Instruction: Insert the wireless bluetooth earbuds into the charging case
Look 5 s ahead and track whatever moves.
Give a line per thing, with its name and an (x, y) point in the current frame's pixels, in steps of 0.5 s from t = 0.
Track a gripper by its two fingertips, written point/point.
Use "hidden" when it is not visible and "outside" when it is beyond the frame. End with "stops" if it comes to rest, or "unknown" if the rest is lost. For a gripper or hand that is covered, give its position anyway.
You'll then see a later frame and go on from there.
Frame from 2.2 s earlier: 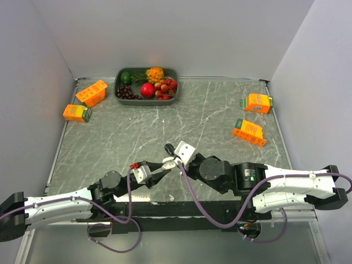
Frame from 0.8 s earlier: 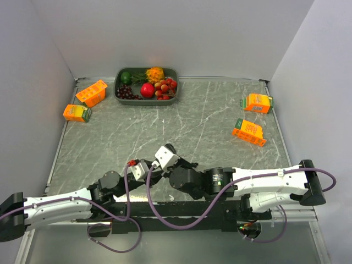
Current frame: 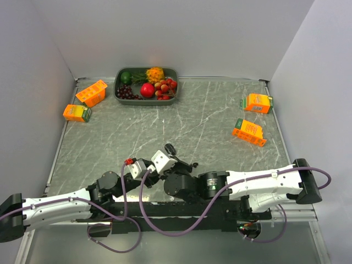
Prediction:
robot's right gripper: (171, 158)/(173, 157) (170, 159)/(171, 157) (167, 160)/(169, 158) (166, 158)/(168, 156) (168, 157)/(169, 155) (168, 156)/(170, 155) (169, 158)/(170, 156) (168, 160)/(169, 158) (168, 161)/(169, 159) (166, 165)/(169, 160) (167, 162)/(174, 152)

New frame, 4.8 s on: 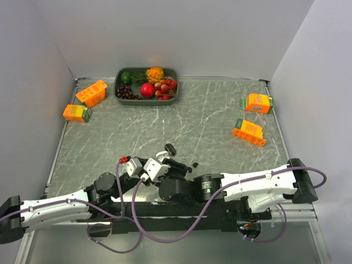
white charging case: (162, 157) (163, 162) (169, 175) (170, 183) (165, 175) (159, 168) (156, 167) (157, 168) (157, 168) (157, 169) (154, 166)
robot's left gripper: (162, 159)/(166, 164) (160, 158)/(163, 163) (170, 177)/(171, 183) (170, 184)/(170, 191) (163, 173)/(164, 179) (159, 168)/(161, 174) stops
robot's right gripper: (164, 167)/(170, 158) (192, 139)/(203, 134) (188, 156)/(203, 150) (188, 162)/(200, 154) (185, 167)/(197, 160) (183, 177)/(193, 171) (182, 181)/(188, 175) (179, 181)/(184, 175) (179, 182)/(184, 176) (181, 180)/(183, 178) (177, 172)/(180, 171)

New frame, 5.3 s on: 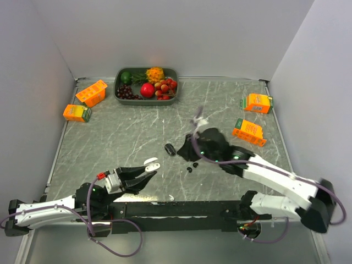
white charging case: (152, 164) (156, 161) (160, 159) stops
robot's left gripper: (153, 166)/(156, 171) (158, 162)/(161, 167) (163, 161)/(166, 166) stops
robot's right gripper: (178, 152)/(180, 152) (173, 146)/(174, 146) (177, 145)/(178, 144) (169, 155)/(170, 154) (168, 155)/(170, 153) (166, 156)/(167, 155) (166, 156)/(167, 155) (167, 156)/(168, 154) (165, 158)/(166, 156) (158, 160)/(159, 158) (157, 160)/(158, 159)

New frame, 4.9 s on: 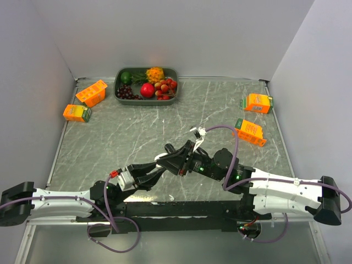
robot's right gripper: (157, 160)/(158, 158) (156, 161)/(157, 159) (156, 161)/(157, 159) (156, 161)/(157, 159) (155, 160)/(157, 159) (155, 161)/(157, 160) (157, 163)/(160, 159) (161, 161)/(166, 157) (159, 159)/(166, 154) (160, 161)/(167, 156) (156, 162)/(163, 156)

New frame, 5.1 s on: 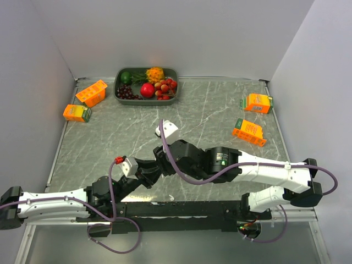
white charging case: hidden hidden hidden hidden hidden hidden hidden hidden (161, 157) (157, 153) (150, 150)
robot's left gripper: (164, 160)/(167, 164) (163, 160)/(167, 164) (163, 160)/(167, 164) (163, 160)/(166, 164) (163, 160)/(167, 164) (164, 160)/(167, 164) (163, 159)/(166, 164) (163, 159)/(166, 164) (163, 159)/(167, 163) (160, 154)/(164, 158) (146, 151)/(150, 154)
robot's right gripper: (156, 162)/(164, 156) (158, 161)/(164, 156) (158, 160)/(163, 156) (161, 159)/(167, 154) (160, 160)/(170, 152) (154, 160)/(161, 154) (154, 159)/(158, 155) (155, 159)/(158, 156) (158, 155)/(160, 153) (170, 145)/(172, 144) (189, 160)/(191, 159)

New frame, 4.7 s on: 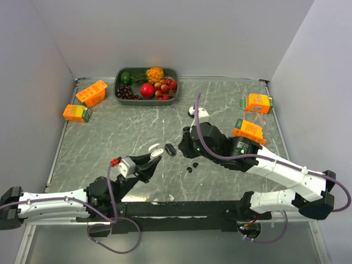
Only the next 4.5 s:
white charging case: (156, 150) (147, 150) (143, 150) stops
robot's left gripper: (156, 152)/(161, 156) (146, 152)/(150, 155) stops
robot's right gripper: (180, 146)/(182, 145) (184, 160)/(186, 159) (181, 163)/(182, 162) (178, 157)/(185, 153) (177, 163)/(182, 160) (182, 165)/(186, 162) (183, 161)/(185, 159) (183, 155)/(183, 155) (179, 145)/(184, 144) (180, 147)/(185, 146)

